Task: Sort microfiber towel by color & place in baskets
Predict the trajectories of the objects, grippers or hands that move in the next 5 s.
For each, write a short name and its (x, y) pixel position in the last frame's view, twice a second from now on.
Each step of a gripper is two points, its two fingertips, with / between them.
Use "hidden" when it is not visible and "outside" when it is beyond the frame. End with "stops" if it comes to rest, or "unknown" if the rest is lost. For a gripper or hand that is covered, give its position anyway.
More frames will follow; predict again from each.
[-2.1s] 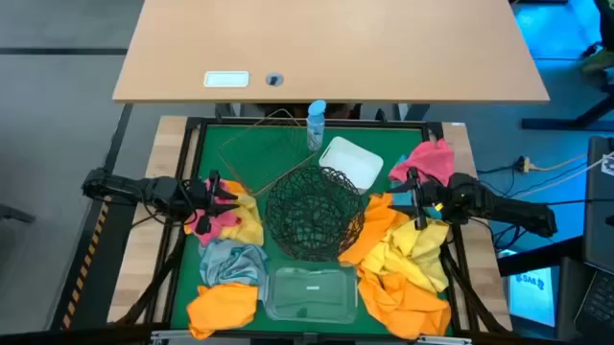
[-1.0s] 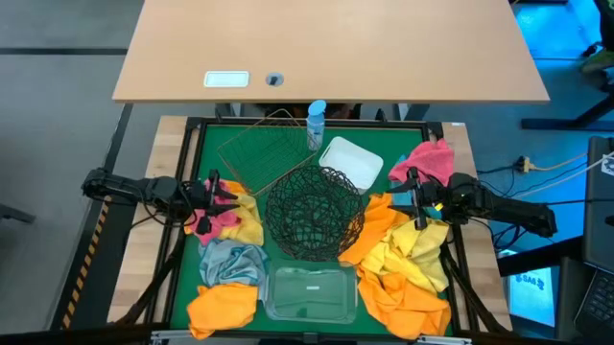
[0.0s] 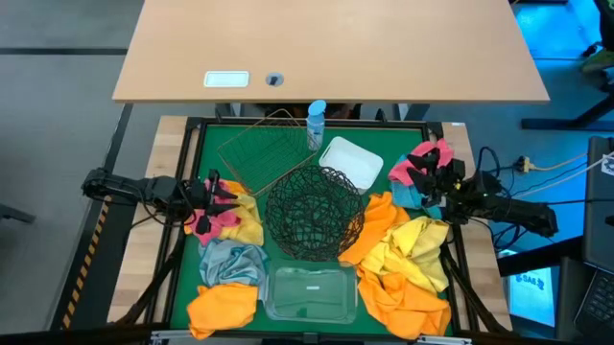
pink towel: (424, 164) (424, 164) (424, 164) (424, 164) (424, 164) (424, 164) (422, 164) (408, 159) (371, 140) (352, 137) (352, 142)
robot's right gripper: (406, 168)/(407, 157) (397, 163)/(400, 152) (395, 153)/(405, 145) (393, 173)/(402, 165) (394, 178)/(403, 170) (396, 181)/(403, 173) (399, 175)/(399, 175) (387, 144)/(387, 144) (375, 117)/(375, 117) (356, 114)/(356, 114) (361, 117)/(361, 117)

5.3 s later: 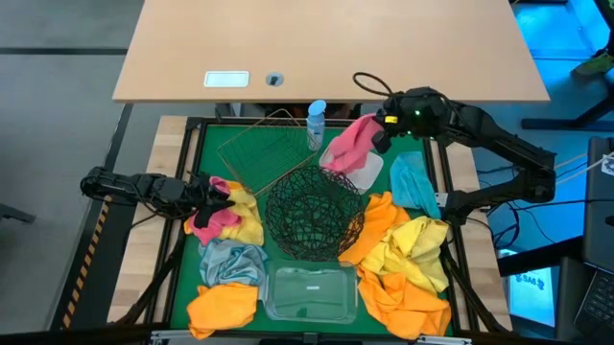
pink towel: (352, 145) (353, 150) (352, 157) stops
yellow towel: (242, 219) (242, 219) (242, 219) (242, 219) (242, 219) (242, 218) (239, 213) (226, 190) (216, 164) (223, 140) (255, 133)
robot's left gripper: (235, 199)/(235, 204) (235, 199)/(235, 204) (235, 199)/(235, 204) (235, 199)/(235, 204) (235, 199)/(235, 203) (236, 196)/(236, 199) (226, 186)/(226, 186) (198, 160)/(198, 160) (186, 129)/(186, 129) (214, 87)/(214, 87) (275, 80)/(275, 80)
robot's right gripper: (375, 117)/(375, 117) (374, 130)/(374, 130) (359, 153)/(359, 153) (355, 159)/(359, 155) (353, 158)/(360, 148) (363, 144)/(370, 132) (368, 146)/(375, 133) (368, 146)/(375, 133) (368, 146)/(375, 133) (368, 146)/(374, 134) (369, 151)/(375, 138)

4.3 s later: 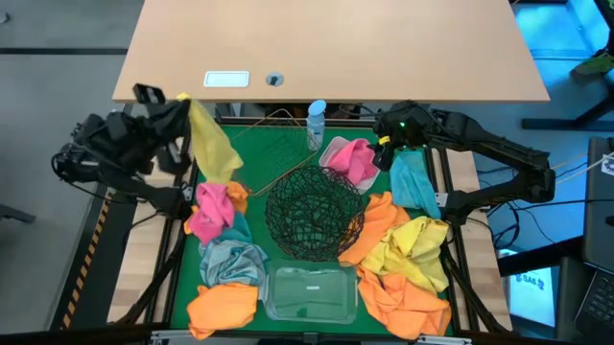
yellow towel: (213, 142) (244, 135) (276, 129) (278, 138) (273, 151) (269, 165) stops
turquoise towel: (413, 184) (413, 184) (413, 184) (413, 184) (413, 184) (413, 184) (413, 184) (413, 185) (413, 184) (411, 177) (402, 158)
robot's left gripper: (192, 99)/(192, 99) (260, 74)/(260, 74) (279, 108)/(279, 108) (251, 152)/(251, 152) (251, 150)/(252, 154) stops
robot's right gripper: (368, 146)/(375, 133) (367, 149)/(373, 136) (374, 155)/(379, 142) (372, 162)/(376, 149) (376, 166)/(381, 153) (387, 178)/(395, 168) (400, 178)/(410, 171) (399, 183)/(409, 176) (403, 185)/(405, 183) (403, 179)/(403, 178) (404, 148)/(404, 148)

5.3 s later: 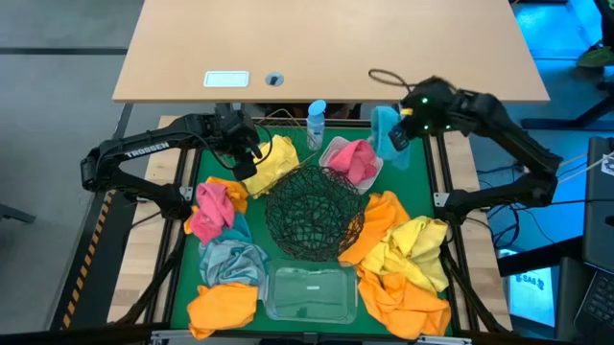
turquoise towel: (390, 135) (349, 148) (321, 195) (314, 211) (313, 216) (309, 222) stops
grey-blue towel: (236, 265) (236, 265) (236, 265) (236, 265) (236, 265) (236, 265) (236, 265) (236, 265) (236, 265) (239, 269) (248, 270)
robot's left gripper: (251, 147)/(254, 157) (251, 147)/(255, 157) (250, 146)/(253, 156) (244, 179)/(245, 189) (234, 215)/(234, 226) (238, 242)/(238, 252) (241, 248)/(241, 258) (243, 253)/(243, 256) (244, 256)/(244, 256) (250, 262)/(250, 262) (260, 258)/(260, 258)
robot's right gripper: (394, 128)/(394, 128) (361, 143)/(361, 143) (327, 191)/(327, 191) (316, 207)/(316, 207) (314, 213)/(315, 210) (320, 212)/(321, 200) (339, 207)/(340, 194) (364, 199)/(365, 184) (384, 193)/(388, 180) (380, 208)/(383, 196) (375, 212)/(378, 201)

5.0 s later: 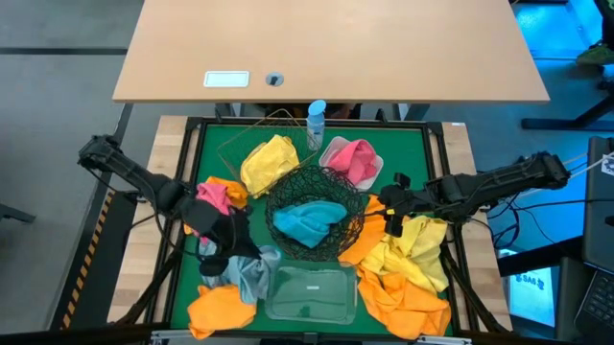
grey-blue towel: (248, 270) (271, 237) (292, 193) (304, 187) (309, 212) (311, 220) stops
robot's left gripper: (261, 257)/(261, 257) (275, 217)/(275, 217) (280, 163)/(280, 164) (304, 163)/(304, 163) (313, 195)/(313, 195) (307, 209)/(307, 209) (307, 209)/(306, 214) (305, 205)/(303, 217) (280, 199)/(279, 212) (244, 208)/(243, 220) (223, 205)/(223, 217)

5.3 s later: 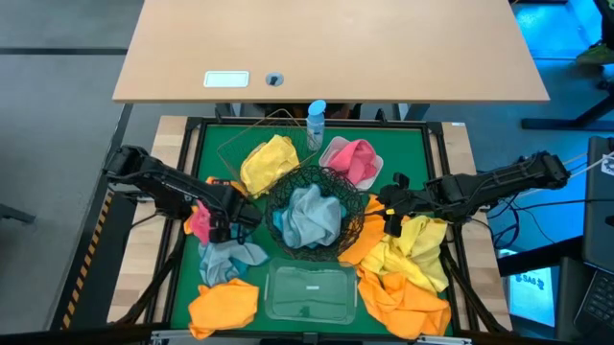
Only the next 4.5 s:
pink towel: (211, 214) (212, 215) (242, 194) (289, 171) (335, 151) (354, 149) (355, 157) (353, 162) stops
robot's left gripper: (219, 206)/(218, 217) (221, 207)/(221, 207) (242, 188)/(242, 188) (288, 155)/(288, 155) (326, 121)/(326, 121) (355, 124)/(355, 124) (355, 149)/(355, 149) (347, 155)/(347, 156) (346, 152)/(349, 161) (348, 146)/(352, 159)

